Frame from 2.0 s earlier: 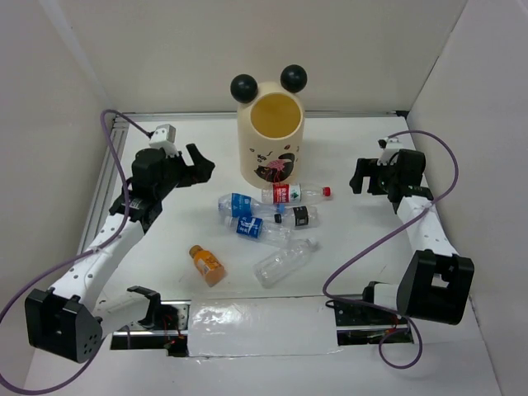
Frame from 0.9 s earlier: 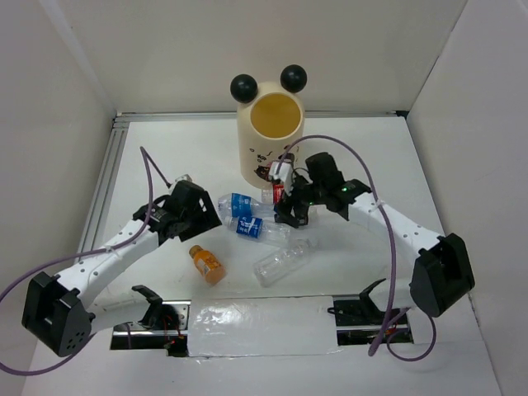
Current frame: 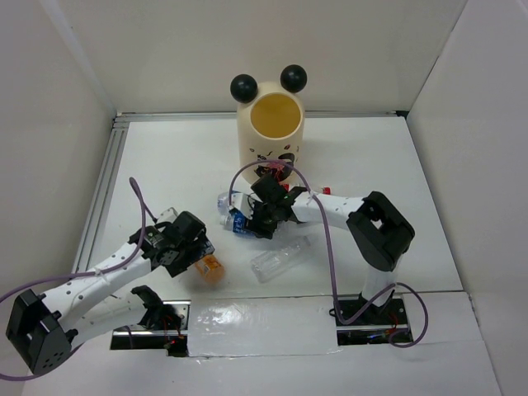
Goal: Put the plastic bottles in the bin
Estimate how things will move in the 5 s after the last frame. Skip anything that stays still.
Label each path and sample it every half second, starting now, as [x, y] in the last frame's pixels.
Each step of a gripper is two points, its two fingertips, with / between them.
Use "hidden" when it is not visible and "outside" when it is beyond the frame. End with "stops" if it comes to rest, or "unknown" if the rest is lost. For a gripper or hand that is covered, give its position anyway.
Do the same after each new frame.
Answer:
blue-label bottle with white cap: [254, 226] [232, 186] [286, 109] [275, 101] [265, 108] [266, 124] [273, 132] hidden hidden hidden hidden
orange bottle: [207, 265] [207, 265] [207, 265] [207, 265] [208, 267] [207, 268] [219, 241] [247, 181] hidden hidden hidden
clear unlabelled bottle: [281, 258] [292, 270] [298, 278] [299, 287] [300, 282] [301, 279] [301, 276] [302, 277] [300, 280] stops
robot's left gripper: [186, 267]/[210, 251] [187, 267]/[211, 251] [190, 265]/[214, 250] [190, 263]/[215, 250] [190, 266]/[215, 253] [189, 273]/[213, 258] [202, 267]/[219, 258] [250, 151]/[271, 149] [269, 97]/[291, 100] [266, 95]/[297, 101] [202, 154]/[236, 154]
robot's right gripper: [257, 237]/[260, 222] [242, 199]/[243, 179] [290, 129]/[301, 110] [276, 118]/[283, 97] [262, 126]/[264, 107] [267, 132]/[265, 99] [287, 126]/[290, 93] [310, 188]/[310, 184] [310, 221]/[312, 197] [307, 238]/[303, 213] [295, 286]/[280, 265]

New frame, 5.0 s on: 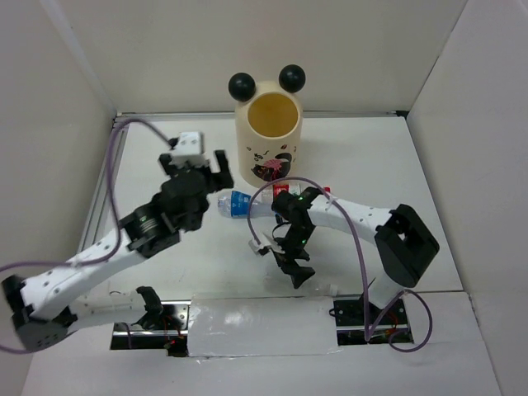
clear unlabelled bottle: [300, 282] [299, 279] [270, 200] [268, 116] [262, 114] hidden hidden hidden hidden hidden hidden
blue-label bottle with blue cap: [249, 205] [249, 205] [249, 205] [249, 205] [249, 205] [249, 205] [252, 203] [244, 214] [250, 124] [278, 87] hidden
robot's left gripper: [195, 161]/[229, 159] [171, 209]/[203, 204] [161, 212]/[191, 204] [194, 217]/[219, 207] [221, 215]/[238, 197] [236, 218]/[248, 195] [247, 213]/[259, 192] [237, 226]/[247, 216] [242, 136]/[257, 134] [269, 100]/[284, 102] [259, 100]/[289, 105]
robot's right gripper: [295, 288]/[280, 267] [271, 290]/[271, 270] [241, 210]/[241, 198] [254, 123]/[253, 106] [260, 132]/[254, 100] [305, 145]/[304, 108] [321, 178]/[324, 145] [322, 182]/[324, 149] [315, 196]/[315, 177] [321, 216]/[322, 190] [323, 225]/[320, 198]

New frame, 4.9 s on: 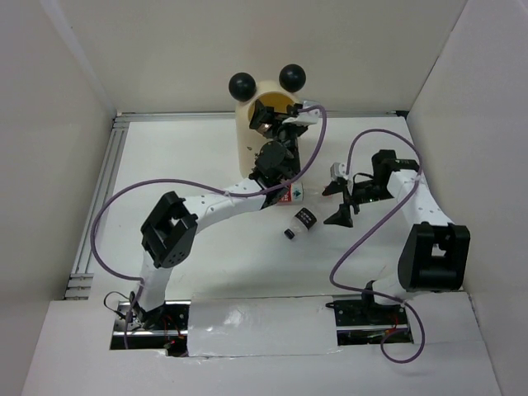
small black-label bottle: [301, 223] [301, 223] [303, 220] [289, 157] [266, 127] [265, 126] [264, 127] [264, 127] [264, 127] [264, 127] hidden
red-label bottle: [297, 191] [297, 191] [297, 191] [297, 191] [297, 191] [297, 191] [297, 191] [297, 191] [297, 191] [306, 175] [287, 139]
robot's left gripper: [258, 100]/[288, 105] [214, 128]/[252, 127] [209, 219]/[238, 221] [217, 227]/[244, 230] [223, 230]/[249, 234] [225, 233]/[252, 237] [234, 230]/[261, 236] [235, 232]/[261, 238] [225, 238]/[250, 241] [225, 238]/[251, 242] [224, 233]/[249, 238]
robot's right gripper: [323, 222]/[322, 196] [310, 240]/[298, 214] [303, 227]/[299, 218] [283, 166]/[280, 149] [262, 142]/[259, 117] [272, 128]/[274, 95] [326, 114]/[334, 91] [315, 195]/[315, 171] [311, 203]/[312, 182] [326, 194]/[325, 183] [310, 137]/[313, 124]

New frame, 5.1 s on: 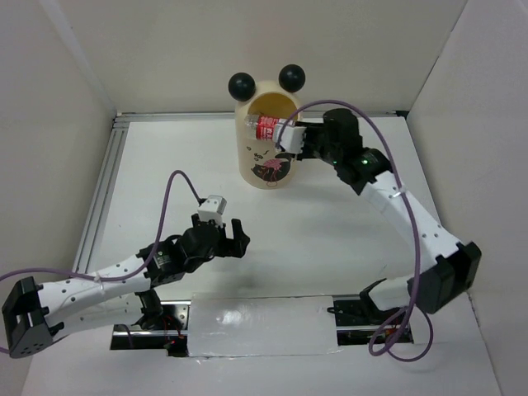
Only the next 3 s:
red-label bottle: [282, 130] [282, 98] [282, 108] [279, 116] hidden hidden [265, 116]
robot's left gripper: [223, 233]/[248, 238] [216, 239]/[241, 244] [216, 244]/[239, 249] [214, 244]/[237, 250] [214, 244]/[236, 251] [214, 245]/[236, 252] [219, 232]/[243, 239]
robot's right gripper: [304, 139]/[307, 126] [311, 114]/[315, 101] [291, 111]/[290, 97] [305, 117]/[302, 103] [299, 126]/[291, 100] [286, 130]/[279, 98] [334, 118]/[367, 96]

